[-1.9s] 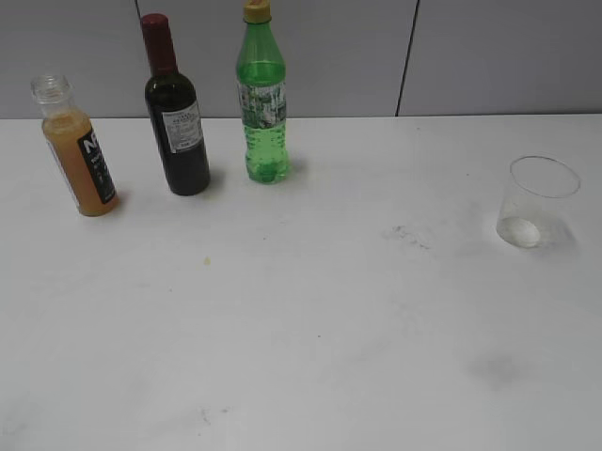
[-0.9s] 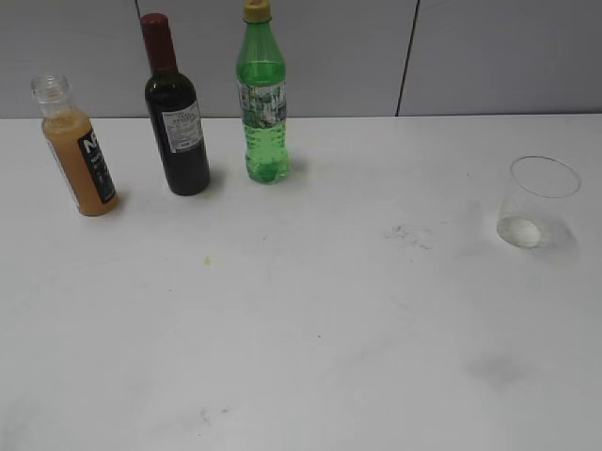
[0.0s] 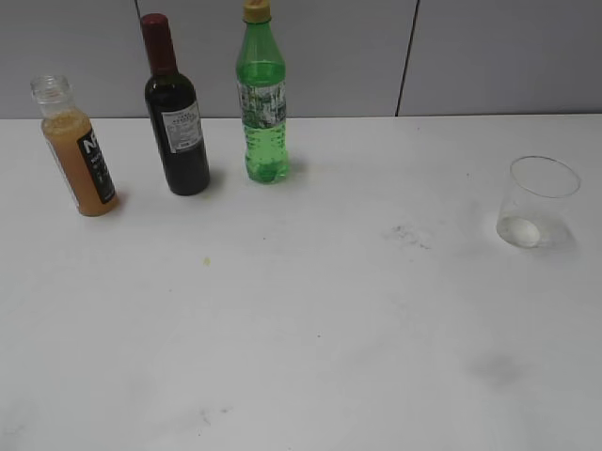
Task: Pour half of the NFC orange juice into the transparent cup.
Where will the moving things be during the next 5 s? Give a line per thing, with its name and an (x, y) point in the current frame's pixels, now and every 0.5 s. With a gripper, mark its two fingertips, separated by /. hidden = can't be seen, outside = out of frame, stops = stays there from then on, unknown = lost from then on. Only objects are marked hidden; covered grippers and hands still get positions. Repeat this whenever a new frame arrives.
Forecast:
transparent cup: (534, 202) (534, 202) (534, 202) (534, 202) (534, 202) (534, 202) (534, 201) (535, 199) (539, 196) (512, 195) (393, 195)
robot's right gripper: outside outside (600, 150)/outside (563, 178)/outside (540, 237)/(596, 234) (520, 232)/(571, 231) (504, 212)/(555, 210) (499, 197)/(548, 195) (505, 197)/(547, 196) (476, 196)/(514, 189) (392, 190)/(421, 166)

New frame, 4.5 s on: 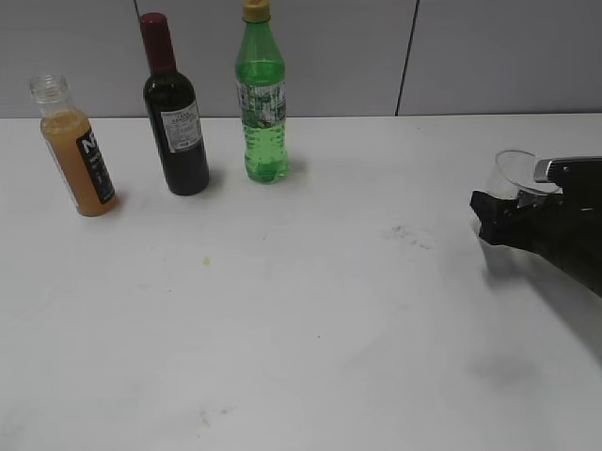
transparent cup: (516, 195) (398, 195) (279, 195) (231, 208) (229, 229) (228, 249) (230, 246) stops
robot's right gripper: (478, 197)/(516, 191) (398, 190)/(428, 166) (233, 215)/(258, 176) (182, 258)/(204, 217) (192, 286)/(212, 246) (214, 277)/(238, 230) (332, 262)/(352, 214) (479, 93)/(526, 61) (587, 72)/outside outside outside

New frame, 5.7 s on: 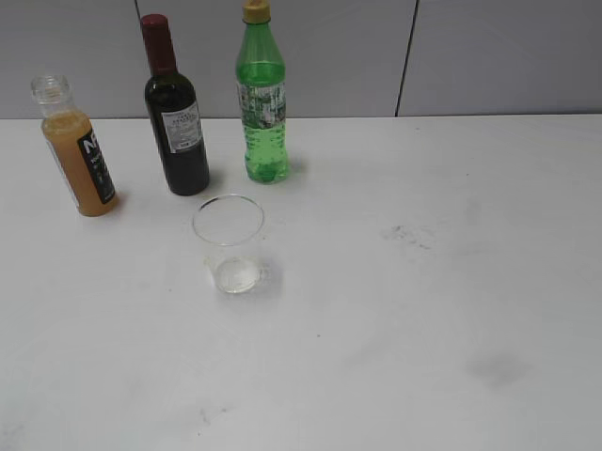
NFC orange juice bottle: (77, 150) (77, 150) (77, 150) (77, 150) (77, 150) (77, 150) (77, 150) (80, 148) (84, 144) (79, 144) (64, 143)
robot's left gripper: outside outside outside outside outside outside outside/(48, 125) (41, 168)/(96, 168) (76, 166)/(122, 166) (70, 151)/(106, 150) (36, 152)/(78, 159)

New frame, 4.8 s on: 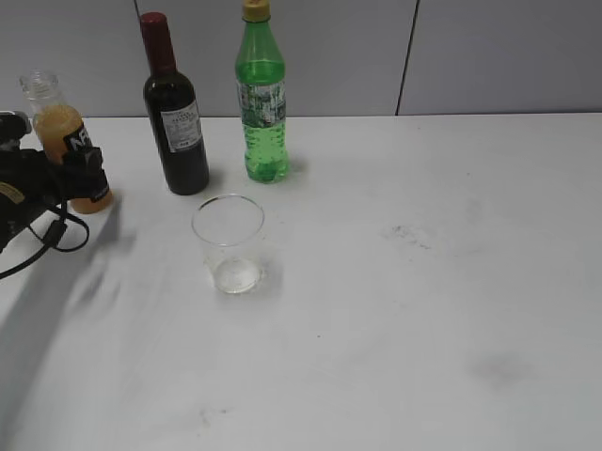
NFC orange juice bottle: (69, 146) (58, 139) (68, 153) (100, 177) (119, 178) (111, 190) (115, 167) (119, 173) (124, 179) stops
robot's left gripper: (57, 155)/(95, 156) (13, 139)/(59, 158) (58, 155)/(98, 188) (65, 179)/(99, 215) (92, 169)/(120, 210) (74, 179)/(99, 223) (82, 153)/(106, 198) (98, 165)/(113, 210) (87, 161)/(98, 208) (91, 155)/(100, 202) (99, 156)/(107, 203)

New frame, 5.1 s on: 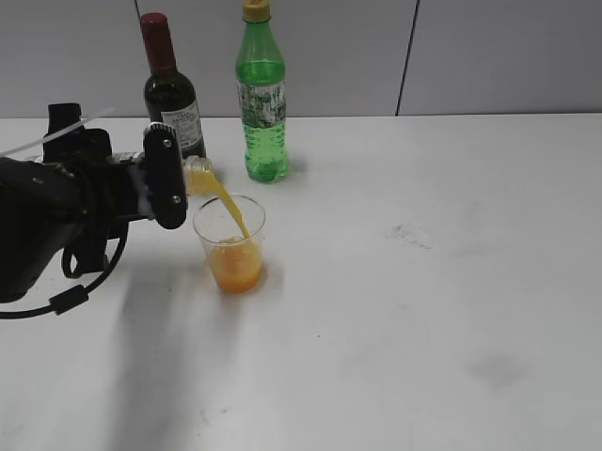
NFC orange juice bottle: (129, 178) (129, 178) (129, 178) (129, 178) (141, 186) (126, 162) (71, 113) (62, 99) (84, 142) (89, 152) (89, 153)
robot's left gripper: (99, 156)/(107, 203) (99, 156)/(107, 203) (99, 155)/(107, 202) (99, 155)/(107, 202) (119, 172)/(139, 215) (102, 160)/(142, 187) (51, 120)/(97, 130) (44, 106)/(87, 107) (74, 150)/(112, 151) (67, 160)/(120, 161) outside/(47, 125)

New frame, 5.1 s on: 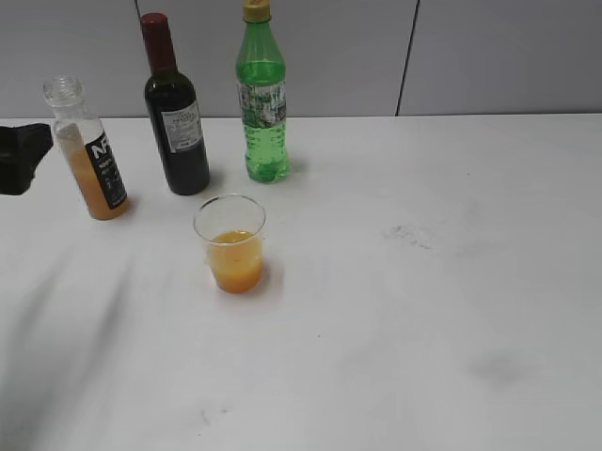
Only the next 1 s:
robot's left gripper: outside/(34, 132) outside outside

